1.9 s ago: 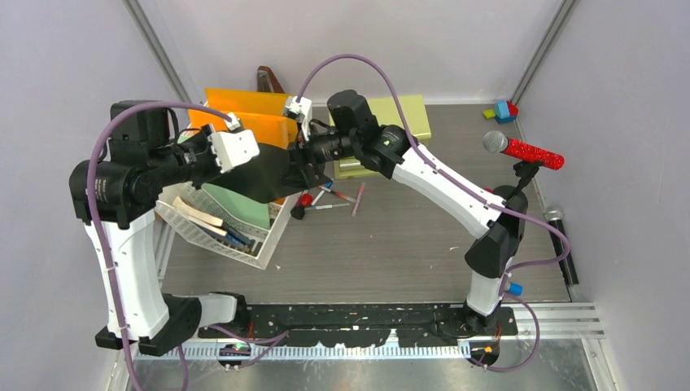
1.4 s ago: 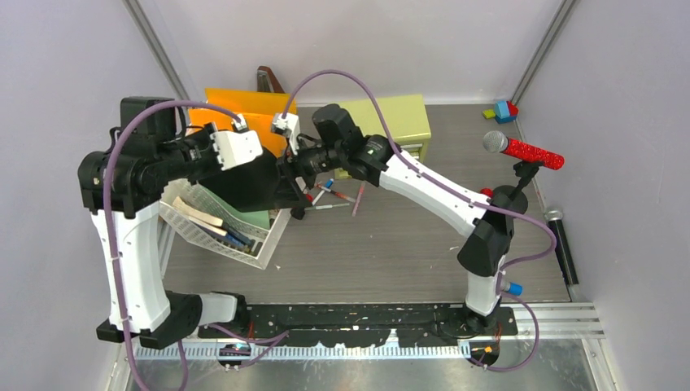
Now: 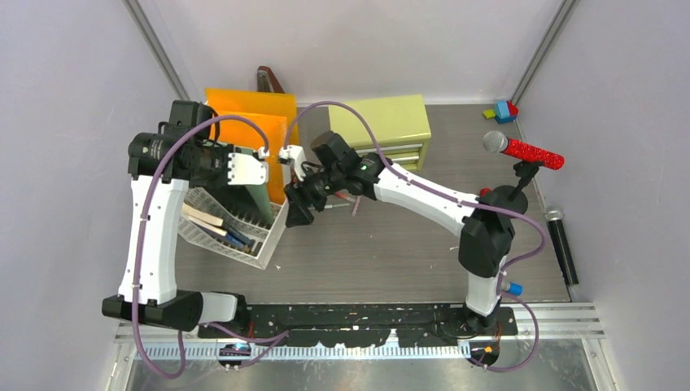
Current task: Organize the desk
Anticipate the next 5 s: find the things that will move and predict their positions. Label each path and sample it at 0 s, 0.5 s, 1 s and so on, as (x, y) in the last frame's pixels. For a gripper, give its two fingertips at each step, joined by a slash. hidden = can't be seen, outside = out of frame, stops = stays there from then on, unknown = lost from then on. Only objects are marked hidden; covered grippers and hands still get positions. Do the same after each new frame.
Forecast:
black clipboard: (232, 197) (234, 195) (230, 192) (220, 188) (218, 186) (216, 185) (219, 179) (217, 174) (209, 169) (206, 167) (204, 164)
white file rack: (223, 202) (223, 202) (223, 202) (223, 202) (223, 202) (223, 202) (223, 202) (219, 197) (213, 190) (211, 187) (208, 184)
mint green clipboard: (232, 178) (232, 177) (228, 174) (223, 171) (223, 171) (223, 171) (223, 171) (219, 168) (211, 162) (208, 160) (207, 158)
thick orange book: (243, 145) (243, 145) (243, 145) (243, 145) (243, 145) (242, 144) (239, 144) (230, 139) (220, 134) (216, 132) (216, 130)
thin yellow-orange folder: (254, 125) (254, 125) (254, 125) (254, 125) (254, 125) (254, 125) (254, 125) (242, 119) (228, 114) (223, 112) (224, 109)
blue paperback books: (213, 225) (213, 225) (213, 225) (213, 225) (213, 225) (213, 225) (213, 225) (213, 220) (212, 214) (210, 212) (207, 208)
robot's left gripper: (212, 165)/(211, 177) (206, 138)/(212, 175) (236, 144)/(259, 181) (277, 192)/(292, 222) (255, 182)/(273, 211) (285, 197)/(299, 224) (288, 189)/(304, 214) (274, 183)/(287, 197) (270, 175)/(280, 186) (270, 174)/(279, 184) (268, 172)/(276, 182)
robot's right gripper: (288, 224)/(295, 207) (309, 213)/(317, 197) (331, 205)/(341, 189) (372, 192)/(385, 179) (378, 192)/(392, 179) (381, 196)/(395, 183) (386, 198)/(400, 185) (386, 199)/(400, 187) stops

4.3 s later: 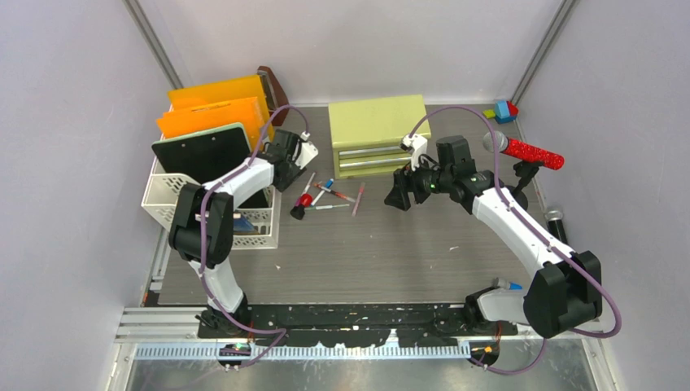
robot's left gripper: (270, 175)/(279, 184) (269, 173)/(277, 183) (267, 168)/(274, 178) (258, 158)/(276, 178) (273, 154)/(295, 176) (301, 152)/(325, 169) (319, 122)/(345, 135) (338, 91)/(363, 103) (350, 97)/(370, 108) (348, 108)/(363, 119) (343, 119)/(357, 126)
robot's right gripper: (386, 201)/(400, 189) (386, 202)/(399, 190) (386, 200)/(400, 188) (392, 188)/(409, 176) (392, 185)/(408, 174) (387, 182)/(406, 172) (376, 162)/(396, 164) (373, 161)/(392, 165) (374, 157)/(392, 163) (373, 155)/(390, 161) (376, 162)/(393, 168)

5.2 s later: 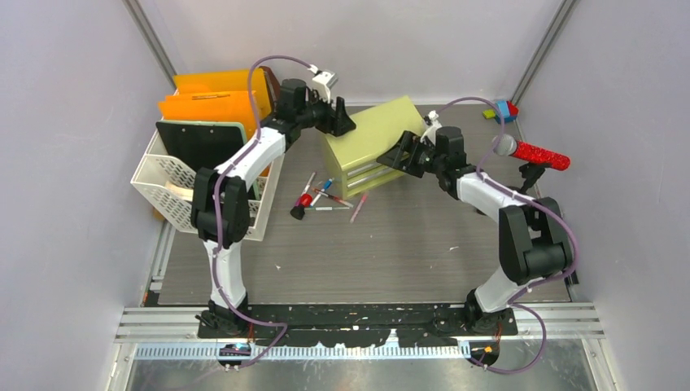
pink pen: (358, 207) (360, 212) (362, 213) (362, 213) (362, 213) (363, 213) (366, 215) (374, 220) (380, 225) (387, 231) (393, 236)
robot's left gripper: (342, 121)/(356, 127) (341, 129)/(355, 134) (341, 131)/(355, 137) (341, 131)/(355, 137) (341, 131)/(355, 137) (341, 131)/(355, 136) (344, 133)/(358, 139) (344, 134)/(359, 139) (345, 126)/(363, 134) (332, 127)/(357, 137) (306, 156)/(334, 164)
robot's right gripper: (379, 159)/(395, 166) (389, 152)/(410, 156) (391, 166)/(408, 174) (387, 153)/(399, 165) (383, 148)/(391, 161) (385, 147)/(388, 158) (388, 154)/(392, 166) (390, 158)/(396, 171) (389, 175)/(404, 181) (407, 189)/(433, 181) (420, 173)/(445, 155)

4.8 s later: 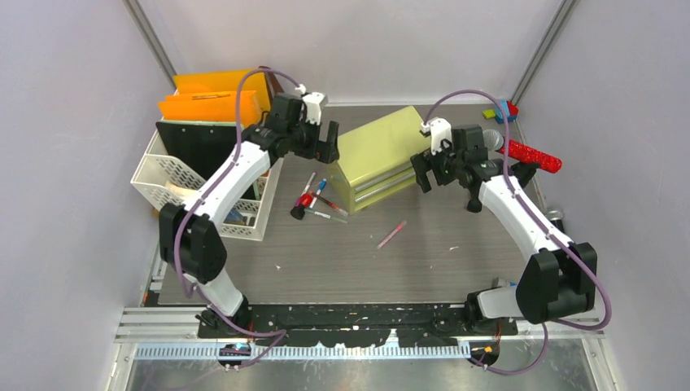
yellow-green drawer cabinet: (381, 158) (381, 158) (382, 158) (386, 162) (390, 159) (395, 158) stops
robot's left gripper: (311, 148)/(339, 156) (307, 162)/(335, 167) (334, 167)/(357, 164) (340, 153)/(362, 151) (354, 129)/(375, 129) (349, 130)/(373, 128) (335, 151)/(354, 143) (358, 166)/(369, 155) (369, 162)/(375, 152) (375, 159)/(377, 152) (376, 161)/(377, 154)
robot's right gripper: (418, 181)/(444, 165) (417, 170)/(439, 149) (415, 172)/(433, 150) (418, 198)/(437, 177) (400, 225)/(417, 201) (395, 214)/(413, 187) (404, 170)/(429, 147) (404, 147)/(430, 129) (399, 149)/(425, 133) stops

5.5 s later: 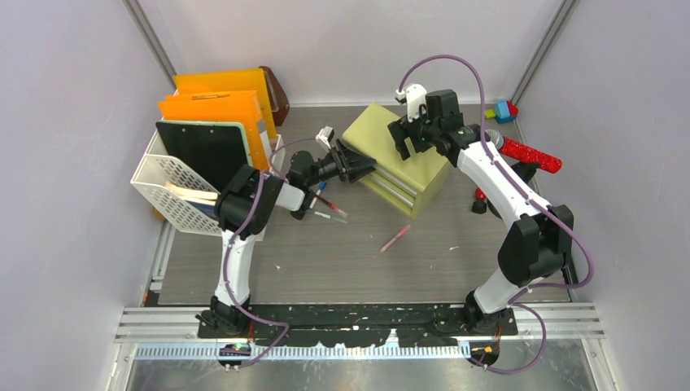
robot's left gripper: (375, 167)/(376, 161) (371, 170)/(371, 164) (371, 172)/(372, 165) (379, 165)/(380, 158) (382, 167)/(382, 160) (382, 168)/(381, 159) (380, 171)/(379, 163) (379, 180)/(379, 177) (377, 182)/(378, 175) (378, 176)/(380, 170) (380, 172)/(381, 167)

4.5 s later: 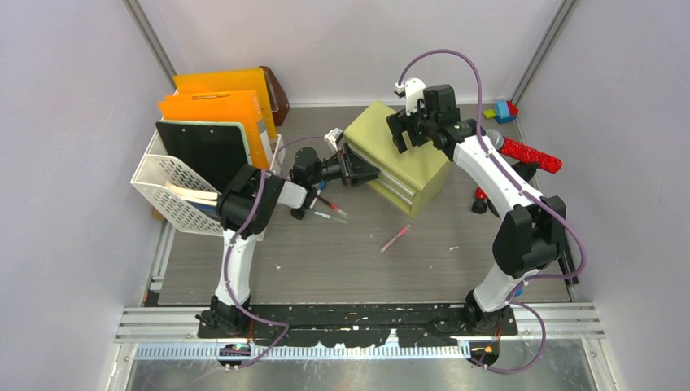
robot's left gripper: (378, 175)/(380, 170) (380, 172)/(381, 168) (380, 171)/(381, 168) (381, 170)/(381, 168) (377, 175)/(377, 173) (365, 189)/(366, 186) (355, 201)/(363, 199) (322, 189)/(341, 201) (313, 204)/(323, 223) (322, 211)/(324, 227) (322, 214)/(322, 226)
robot's right gripper: (395, 142)/(420, 127) (395, 142)/(420, 127) (395, 142)/(420, 127) (395, 142)/(420, 127) (395, 141)/(420, 127) (395, 141)/(420, 127) (396, 142)/(421, 127) (403, 163)/(428, 143) (402, 194)/(423, 172) stops

